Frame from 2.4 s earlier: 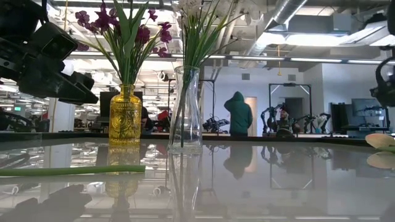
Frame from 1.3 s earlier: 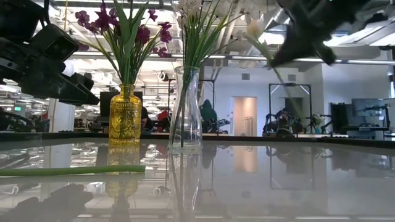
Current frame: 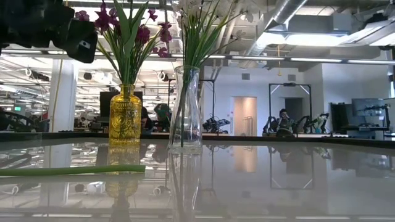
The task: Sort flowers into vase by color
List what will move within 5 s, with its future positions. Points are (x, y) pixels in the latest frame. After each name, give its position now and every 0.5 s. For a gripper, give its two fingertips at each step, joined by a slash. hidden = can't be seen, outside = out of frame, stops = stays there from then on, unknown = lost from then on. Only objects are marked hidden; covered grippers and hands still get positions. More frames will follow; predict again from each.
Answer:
cream white tulip: (181, 22) (175, 28) (173, 33) (174, 35) (180, 41) (178, 52) stops
robot's left gripper: (90, 26)/(73, 15) (91, 40)/(74, 32) (90, 43)/(73, 35) (90, 44)/(73, 36) (90, 45)/(73, 36) (89, 45)/(73, 37) (53, 56)/(26, 44) outside outside outside outside
robot's right gripper: outside outside outside outside outside/(191, 1) outside/(195, 1) outside outside outside outside outside

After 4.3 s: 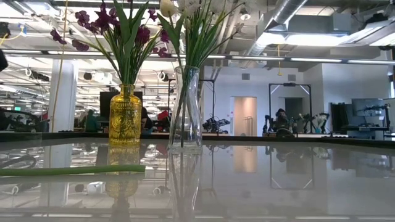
robot's left gripper: outside outside outside (35, 49)/(35, 49) outside outside outside outside outside outside outside

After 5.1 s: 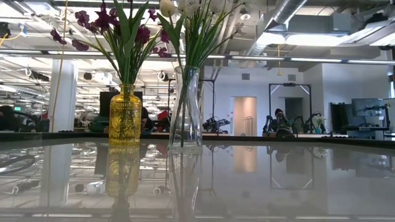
tulip with thick green stem: hidden hidden hidden hidden (170, 12) (172, 16) (173, 20) (175, 25) (176, 31) (174, 39) (172, 46)
robot's left gripper: outside outside outside outside outside outside outside outside outside (170, 5)/(170, 5) (164, 11)/(167, 7)
robot's right gripper: outside outside outside (231, 63)/(236, 73) (200, 87)/(207, 94) (194, 85)/(200, 89) (192, 82)/(197, 88) (190, 78)/(194, 84) (184, 73)/(189, 79) stops

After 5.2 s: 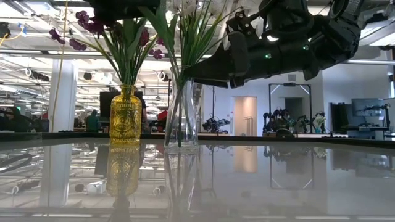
robot's left gripper: (156, 11)/(158, 5) outside outside outside outside (28, 21)/(28, 21) (60, 29)/(60, 29) (88, 50)/(88, 50) (94, 60)/(94, 60) (98, 53)/(98, 53) (104, 62)/(104, 62)
robot's right gripper: (184, 74)/(190, 80) (185, 74)/(190, 80) (188, 81)/(193, 86) (247, 61)/(246, 76) outside/(312, 10) (325, 12)/(324, 13) (288, 35)/(288, 35) (277, 80)/(277, 80) (292, 87)/(292, 87) (302, 78)/(302, 78) (303, 74)/(301, 77)

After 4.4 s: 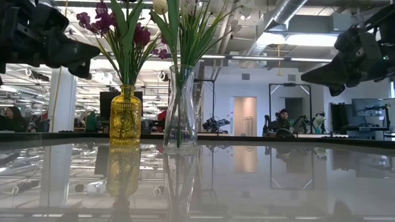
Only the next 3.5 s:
robot's left gripper: (97, 52)/(97, 52) (103, 60)/(103, 60) (105, 64)/(105, 64) stops

